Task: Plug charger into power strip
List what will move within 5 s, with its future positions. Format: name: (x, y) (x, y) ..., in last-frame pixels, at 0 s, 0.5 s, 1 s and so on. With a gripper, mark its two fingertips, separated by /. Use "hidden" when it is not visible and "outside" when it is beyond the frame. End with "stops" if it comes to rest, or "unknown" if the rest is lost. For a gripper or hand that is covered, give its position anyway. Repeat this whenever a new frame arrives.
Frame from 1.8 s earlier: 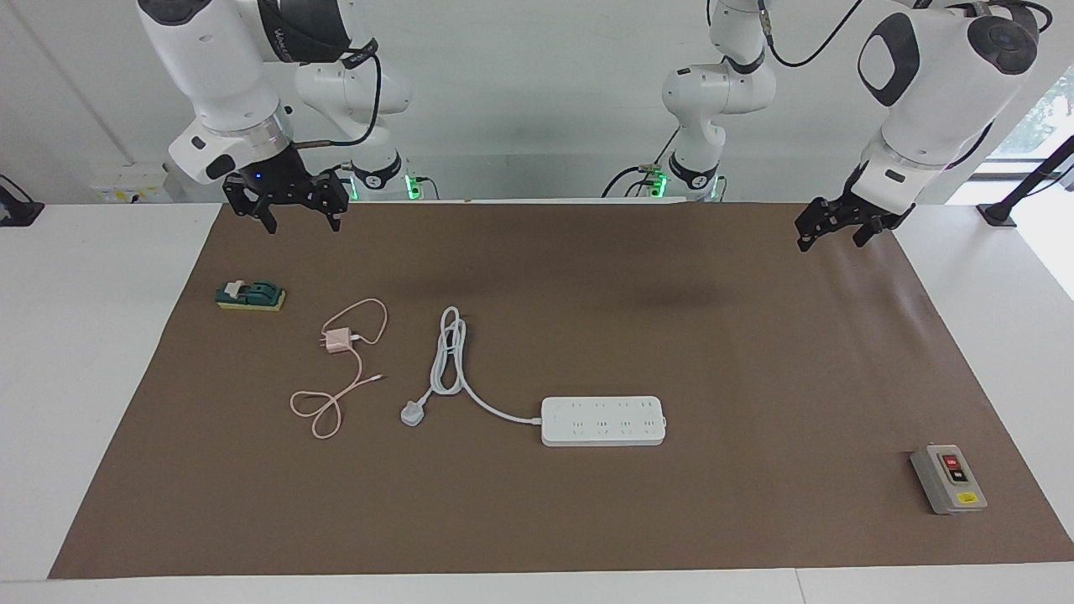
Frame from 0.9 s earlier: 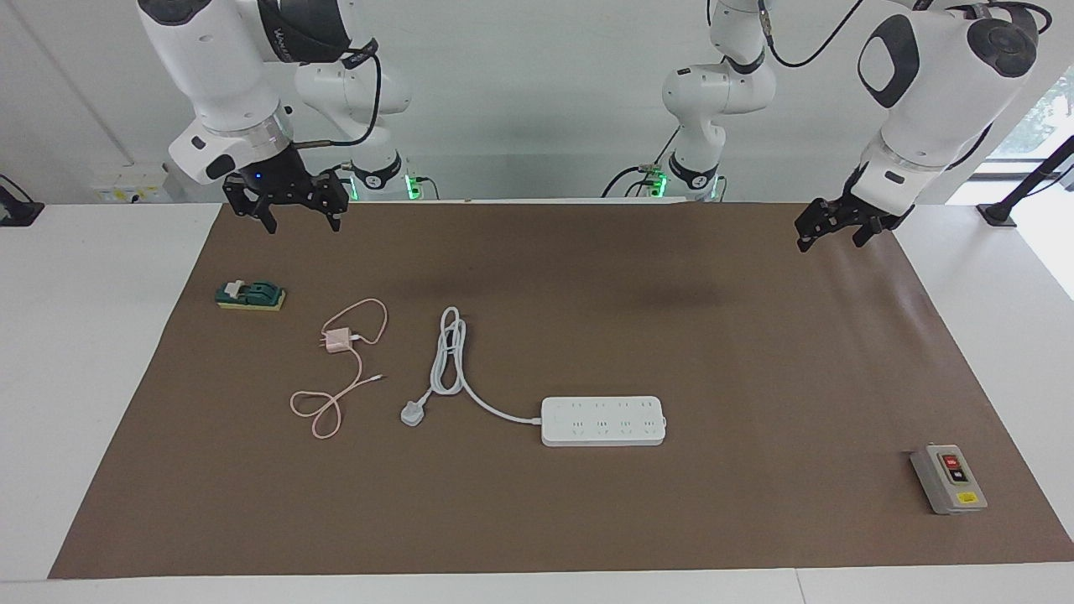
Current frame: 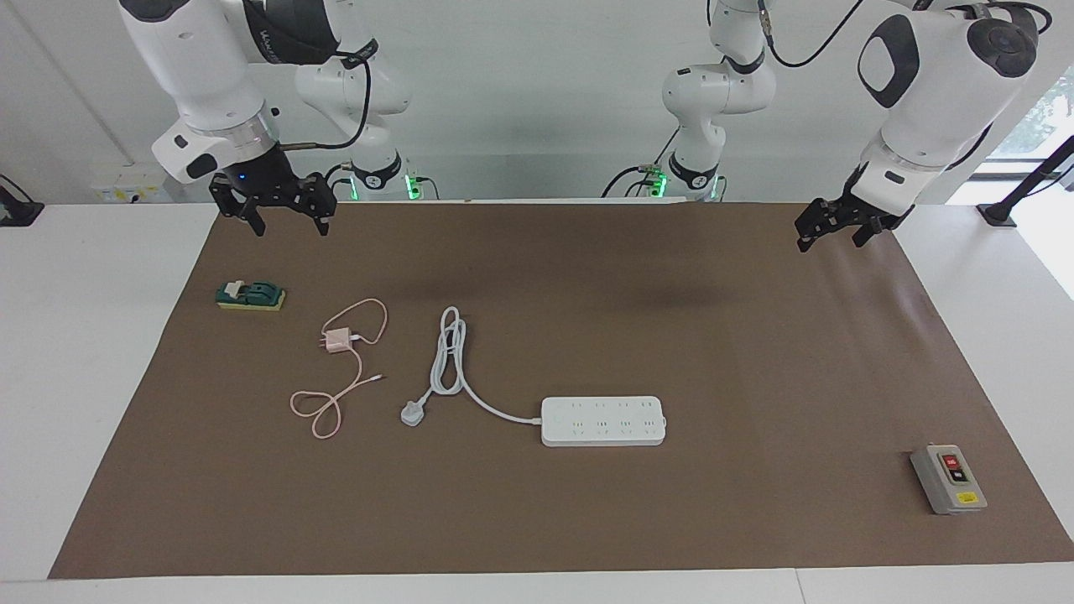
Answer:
robot's left gripper: (805, 246)/(856, 241) (803, 246)/(854, 242) (787, 243)/(839, 241) (740, 252)/(780, 265) (708, 269)/(733, 288) (680, 279)/(693, 297) (672, 276)/(679, 302) (669, 281)/(668, 304) (665, 281)/(661, 302) stops
robot's right gripper: (264, 230)/(323, 230) (263, 232)/(312, 248) (259, 229)/(297, 255) (268, 225)/(283, 262) (285, 237)/(286, 280) (304, 275)/(304, 319) (315, 302)/(317, 346) (315, 318)/(318, 359) (328, 319)/(330, 356) (331, 317)/(333, 355) (334, 316)/(339, 353)

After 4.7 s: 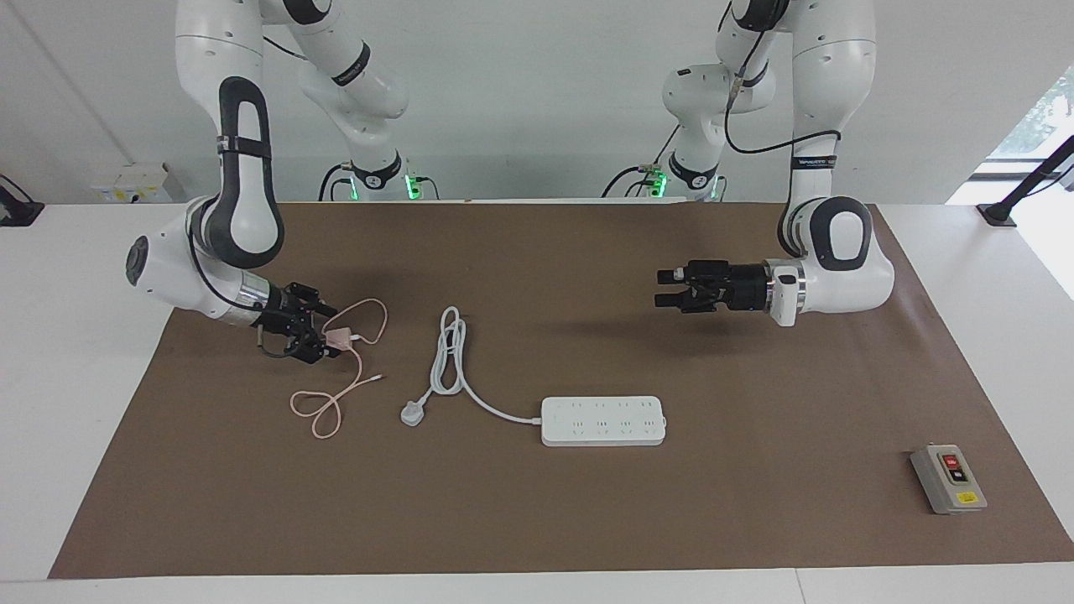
pink charger with cable: (339, 339) (339, 339) (339, 339) (339, 339) (339, 339) (339, 336) (339, 337) (341, 342) (370, 339) (451, 328) (514, 317)
robot's left gripper: (660, 279)/(657, 300) (660, 279)/(657, 300) (660, 280)/(657, 301) (659, 280)/(657, 301) (659, 281)/(656, 302) (661, 287)/(659, 307) (661, 289)/(660, 309) (662, 291)/(661, 310) (662, 293)/(661, 312) (654, 293)/(654, 312) (637, 301)/(637, 326)
robot's right gripper: (334, 316)/(337, 353) (332, 317)/(337, 353) (334, 319)/(338, 354) (329, 322)/(332, 356) (331, 323)/(333, 356) (334, 331)/(336, 350) (334, 331)/(336, 350) (335, 337)/(337, 356) (372, 330)/(371, 353) (451, 320)/(450, 345) (504, 308)/(505, 332)

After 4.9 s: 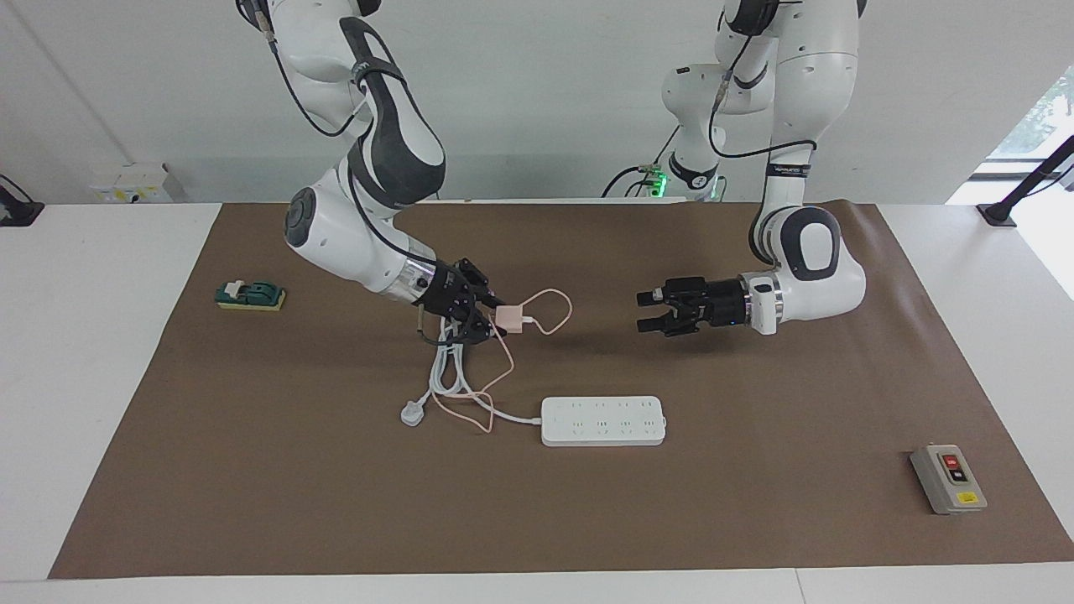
pink charger with cable: (508, 319) (541, 307) (550, 312) (551, 316) (556, 321) (561, 323) (562, 322) (563, 322) (574, 326) (596, 324) (621, 326)
robot's left gripper: (642, 302)/(642, 326) (627, 305)/(624, 331) (595, 309)/(596, 334) (580, 310)/(582, 333) (565, 309)/(568, 332) (561, 311)/(564, 332) (560, 320)/(562, 329) (561, 320)/(562, 329) (569, 323)/(571, 331) (597, 320)/(602, 330) (622, 320)/(632, 331)
robot's right gripper: (499, 309)/(500, 333) (531, 297)/(535, 321) (540, 303)/(544, 327) (541, 307)/(544, 330) (550, 310)/(551, 334) (552, 311)/(553, 335) (553, 312)/(554, 335) (553, 312)/(554, 336) (556, 299)/(558, 340) (555, 297)/(557, 341) (544, 302)/(546, 345)

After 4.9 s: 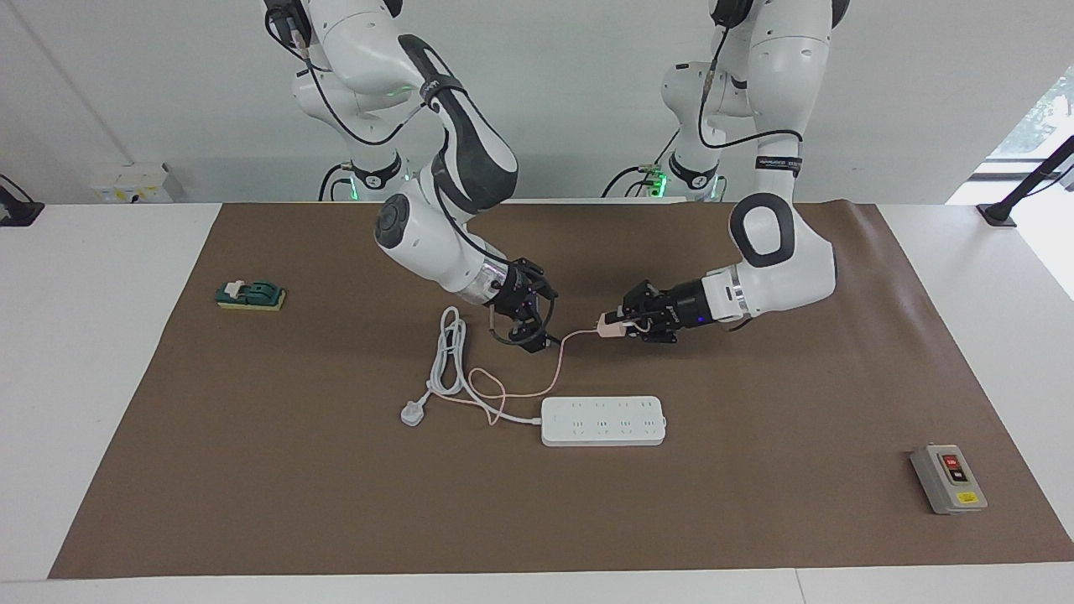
pink charger with cable: (613, 325) (640, 329) (649, 352) (655, 362) (662, 388) (659, 397) (658, 398) (656, 397) stops
robot's left gripper: (616, 320)/(624, 332) (635, 324)/(647, 336) (640, 349)/(653, 360) (653, 361)/(664, 374) (659, 387)/(669, 400) (655, 396)/(664, 409) (654, 396)/(663, 410) (650, 397)/(658, 410) stops
robot's right gripper: (550, 301)/(551, 344) (513, 300)/(518, 342) (439, 297)/(455, 333) (354, 274)/(390, 298) (299, 258)/(351, 270) (272, 243)/(331, 245) (274, 237)/(333, 239) (272, 238)/(332, 236) stops

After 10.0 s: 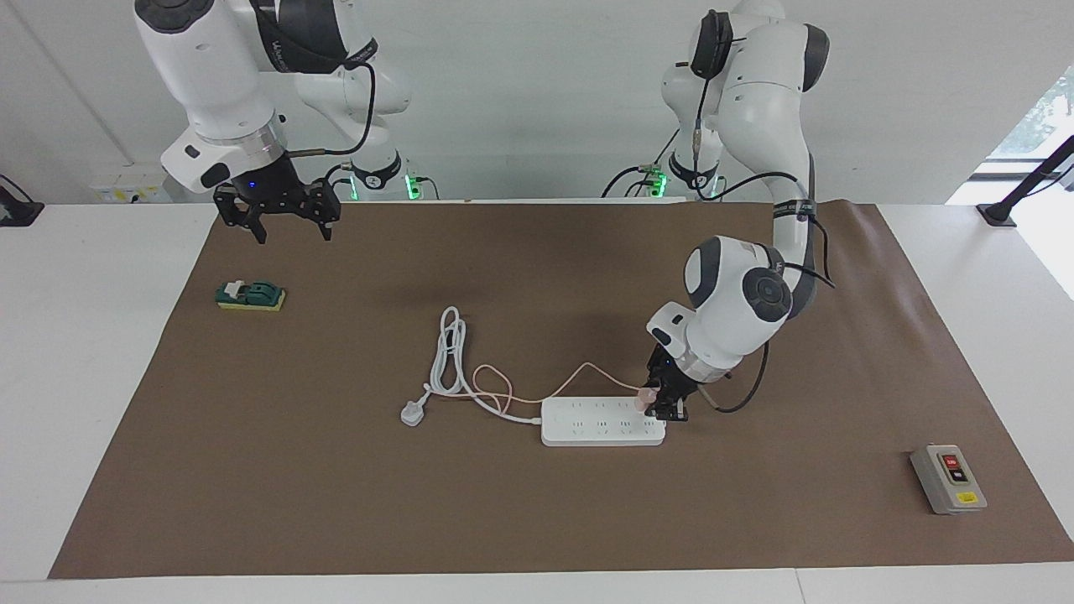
robot's left gripper: (648, 394)/(651, 411) (634, 378)/(652, 424) (631, 331)/(660, 375) (684, 251)/(731, 280) (756, 239)/(811, 238) (785, 240)/(838, 234) (794, 244)/(846, 237) (790, 238)/(843, 231) stops

